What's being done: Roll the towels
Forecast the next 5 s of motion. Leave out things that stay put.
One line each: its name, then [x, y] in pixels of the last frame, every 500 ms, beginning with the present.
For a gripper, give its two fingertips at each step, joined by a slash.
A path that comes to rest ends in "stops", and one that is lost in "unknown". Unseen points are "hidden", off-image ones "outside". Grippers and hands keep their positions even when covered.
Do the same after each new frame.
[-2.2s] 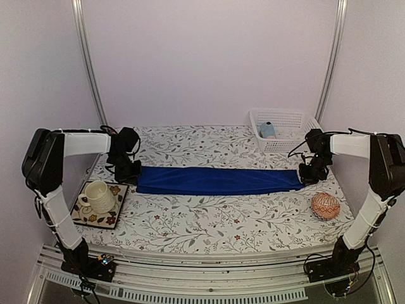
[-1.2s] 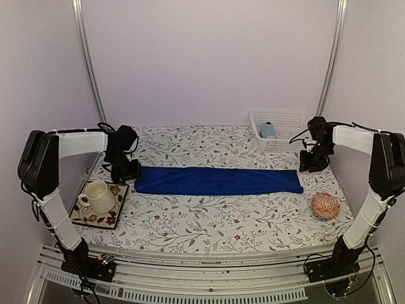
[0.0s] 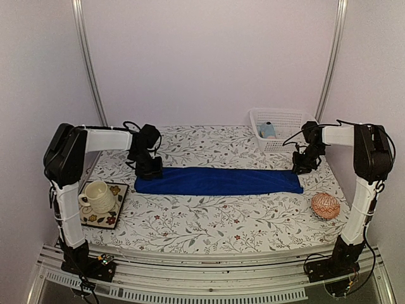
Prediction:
robot's left gripper: [152, 179]/[162, 178] [151, 182]/[161, 180] [152, 182]/[161, 180] [152, 182]/[161, 181] [151, 182]/[160, 181] [150, 182]/[161, 181] [148, 182]/[161, 180] [140, 179]/[161, 175] [138, 178]/[158, 173] [136, 186]/[157, 182] [136, 187]/[157, 183]
robot's right gripper: [293, 172]/[298, 173] [294, 172]/[297, 173] [294, 173]/[297, 174] [296, 175]/[297, 175] [299, 169]/[299, 169] [300, 164]/[300, 165] [297, 160]/[300, 161] [293, 160]/[299, 161] [280, 170]/[285, 172] [284, 181]/[290, 182] [286, 182]/[294, 184]

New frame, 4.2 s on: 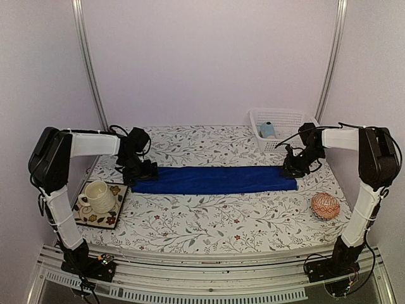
dark blue towel: [214, 180] [214, 180] [214, 180] [214, 180] [214, 180] [214, 180] [214, 180] [220, 180] [228, 181] [234, 182] [227, 182]
robot's left gripper: [136, 184]/[157, 179] [136, 187]/[157, 183] [136, 186]/[157, 181] [137, 180]/[158, 176] [136, 173]/[158, 168] stops
robot's right gripper: [280, 175]/[286, 177] [286, 183]/[293, 184] [286, 175]/[295, 176] [290, 175]/[299, 177] [289, 179]/[299, 181] [286, 179]/[296, 181] [285, 179]/[295, 181] [288, 178]/[291, 179] [293, 180]/[293, 180] [318, 175]/[318, 175] [288, 163]/[288, 163]

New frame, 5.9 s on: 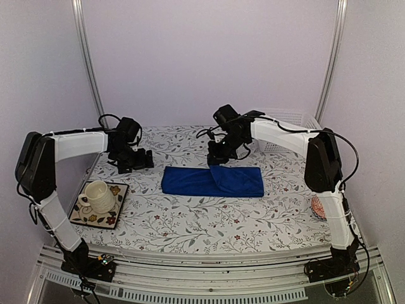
dark blue towel: [215, 182] [210, 182] [206, 181] stops
robot's left gripper: [132, 171]/[153, 166] [134, 172]/[154, 167] [131, 175]/[151, 170] [129, 177]/[149, 172] [129, 177]/[149, 172] [129, 178]/[149, 174] [129, 178]/[150, 174] [144, 162]/[164, 156] [185, 173]/[199, 172] [173, 193]/[183, 193] [163, 197]/[174, 196]
robot's right gripper: [209, 164]/[210, 164] [194, 167]/[194, 167] [181, 164]/[181, 164] [174, 173]/[175, 173] [173, 174]/[173, 174] [171, 175]/[172, 175] [165, 174]/[173, 174] [195, 146]/[202, 147] [233, 155]/[239, 156] [228, 167]/[234, 169] [232, 173]/[239, 175]

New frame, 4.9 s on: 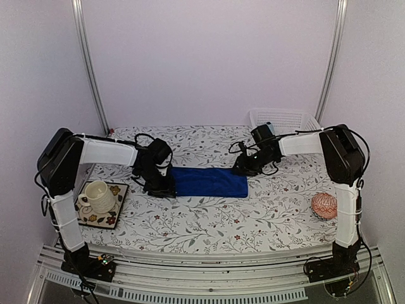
robot's left gripper: [164, 197]/[175, 196] [163, 177]/[175, 176] [167, 168]/[178, 167] [166, 169]/[175, 168] [166, 170]/[171, 170] [168, 169]/[168, 169] [165, 162]/[165, 162] [159, 166]/[169, 166] [155, 160]/[168, 158] [164, 181]/[175, 178] [164, 184]/[174, 183]

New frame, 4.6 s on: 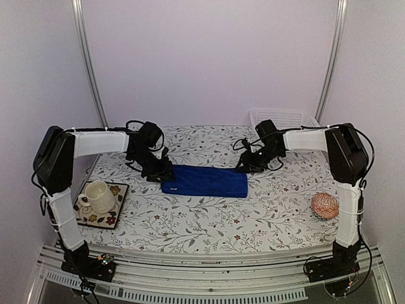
robot's left gripper: [164, 182]/[175, 180] [165, 185]/[174, 183] [165, 187]/[173, 186] [168, 185]/[168, 185] [167, 184]/[167, 184] [165, 186]/[165, 186] [158, 191]/[168, 190] [162, 166]/[179, 162] [174, 175]/[182, 173] [171, 175]/[178, 174] [166, 171]/[183, 168]
robot's right gripper: [237, 170]/[245, 171] [237, 170]/[245, 172] [236, 172]/[245, 173] [236, 173]/[245, 175] [237, 173]/[245, 175] [237, 173]/[245, 175] [236, 172]/[244, 174] [235, 171]/[244, 173] [230, 178]/[240, 183] [231, 188]/[241, 192] [233, 183]/[243, 187]

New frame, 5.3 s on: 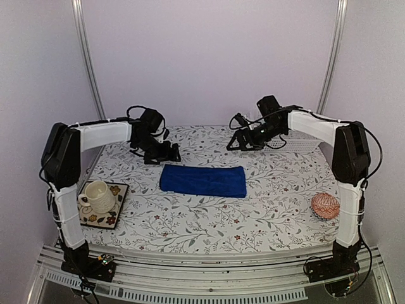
dark blue towel: [203, 181] [203, 181] [203, 181] [207, 177] [206, 172] [205, 169] [205, 169] [206, 171] [207, 176] stops
robot's left gripper: [161, 163]/[181, 161] [167, 189]/[183, 189] [172, 199]/[188, 199] [175, 179]/[189, 178] [175, 153]/[189, 153] [166, 148]/[182, 145] [180, 152]/[194, 149] [183, 147]/[196, 144] [190, 146]/[203, 143] [199, 147]/[210, 143] [195, 174]/[206, 171]
robot's right gripper: [228, 149]/[241, 150] [226, 155]/[240, 155] [225, 164]/[239, 163] [231, 175]/[246, 174] [235, 174]/[250, 173] [229, 158]/[244, 158] [220, 171]/[234, 171] [219, 188]/[232, 187] [220, 197]/[233, 194] [225, 168]/[235, 169] [224, 188]/[231, 192]

